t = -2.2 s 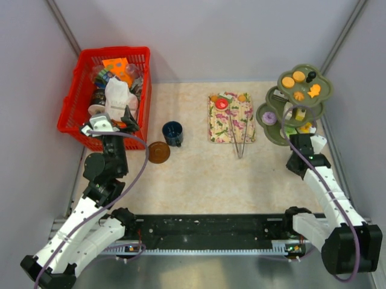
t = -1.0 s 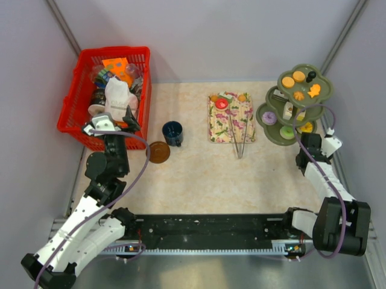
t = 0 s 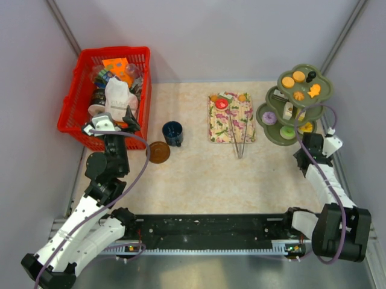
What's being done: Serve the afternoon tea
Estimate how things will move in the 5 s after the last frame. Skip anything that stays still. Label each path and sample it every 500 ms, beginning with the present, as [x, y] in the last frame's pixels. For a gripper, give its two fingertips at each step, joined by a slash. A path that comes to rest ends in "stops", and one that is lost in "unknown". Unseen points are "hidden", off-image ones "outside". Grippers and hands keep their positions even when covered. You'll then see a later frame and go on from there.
brown round coaster: [158, 152] [158, 152] [158, 152] [158, 152] [158, 152] [158, 152] [170, 159] [193, 171] [204, 176] stops
robot's left gripper: [101, 112]/[127, 106] [102, 112]/[128, 106] [120, 99]/[146, 96] [144, 139]/[165, 139] [157, 151]/[174, 151] [160, 152]/[177, 153] [160, 154]/[174, 155] [184, 166]/[194, 167] [202, 167]/[217, 170] [152, 131]/[173, 129] [102, 105]/[129, 98]
robot's right gripper: [304, 157]/[313, 165] [298, 140]/[312, 150] [255, 135]/[272, 138] [242, 144]/[259, 144] [241, 147]/[258, 145] [241, 145]/[258, 143] [242, 145]/[258, 143] [243, 144]/[260, 142] [247, 144]/[264, 142] [231, 144]/[247, 141] [200, 172]/[213, 165]

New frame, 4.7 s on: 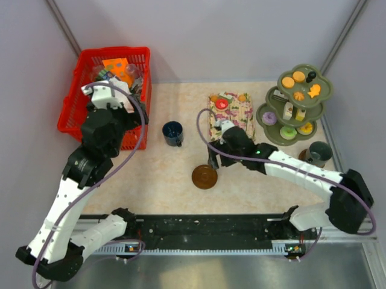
brown round coaster: [204, 176] [204, 176] [204, 176] [222, 176] [247, 176] [265, 174] [269, 168] [272, 161] [273, 160] [273, 160] hidden
robot's left gripper: [117, 109]/[143, 104] [106, 116]/[132, 111] [93, 117]/[120, 109] [94, 118]/[120, 109] [93, 118]/[119, 109] [91, 119]/[117, 109] stops
robot's right gripper: [209, 162]/[224, 156] [192, 180]/[204, 171] [191, 184]/[201, 176] [196, 181]/[202, 178] [235, 177]/[243, 177] [255, 170]/[262, 172] [260, 160]/[267, 162] [262, 155]/[269, 157] [253, 150]/[266, 152] [214, 145]/[229, 141] [181, 151]/[193, 144]

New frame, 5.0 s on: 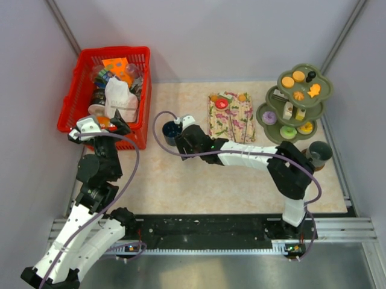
dark blue mug: [173, 134] [175, 135] [177, 136] hidden hidden hidden [275, 153] stops
robot's right gripper: [180, 151]/[193, 144] [174, 146]/[182, 142] [179, 145]/[181, 144] [199, 158]/[201, 157] [231, 155]/[233, 155] [263, 157]/[265, 158] [267, 160]/[269, 161] [271, 162]/[273, 163] stops

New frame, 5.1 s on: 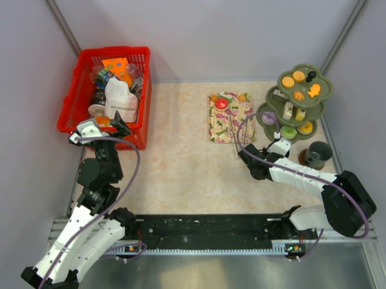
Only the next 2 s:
robot's left gripper: [90, 121]/[116, 111] [90, 121]/[116, 111] [89, 121]/[116, 111] [73, 124]/[100, 113] [53, 148]/[78, 134]
robot's right gripper: [268, 163]/[270, 165] [261, 160]/[273, 168] [268, 145]/[289, 155] [310, 133]/[338, 143] [346, 142]/[374, 156]

